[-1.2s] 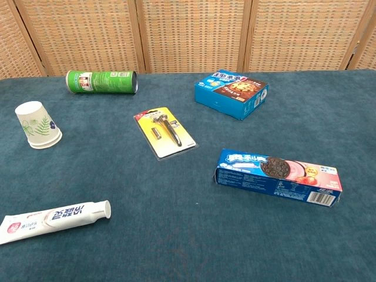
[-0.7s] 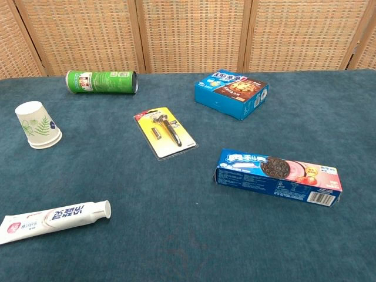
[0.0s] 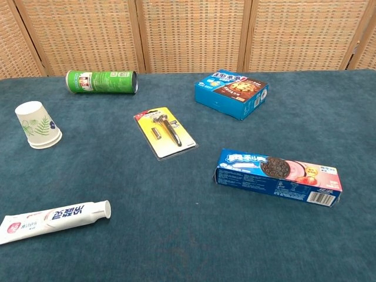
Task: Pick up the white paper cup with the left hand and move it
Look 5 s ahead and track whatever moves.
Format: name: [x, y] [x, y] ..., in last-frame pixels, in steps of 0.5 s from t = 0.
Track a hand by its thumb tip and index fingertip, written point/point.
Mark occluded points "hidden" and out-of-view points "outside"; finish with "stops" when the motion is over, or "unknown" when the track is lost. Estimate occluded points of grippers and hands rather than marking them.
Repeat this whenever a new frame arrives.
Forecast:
white paper cup with green fern print: [38, 123] [38, 123] [38, 123] [38, 123] [37, 123] [37, 123] [32, 106] [32, 91] [49, 99] [69, 121] [72, 126]
black five-fingered robot hand: outside [10, 119]/[25, 86] [15, 119]/[28, 92] [21, 118]/[32, 97] [25, 120]/[34, 100] [26, 119]/[34, 100] [20, 101]/[27, 82] [18, 85]/[27, 65] [34, 94]/[44, 74] [59, 116]/[64, 99] [60, 113]/[69, 78]

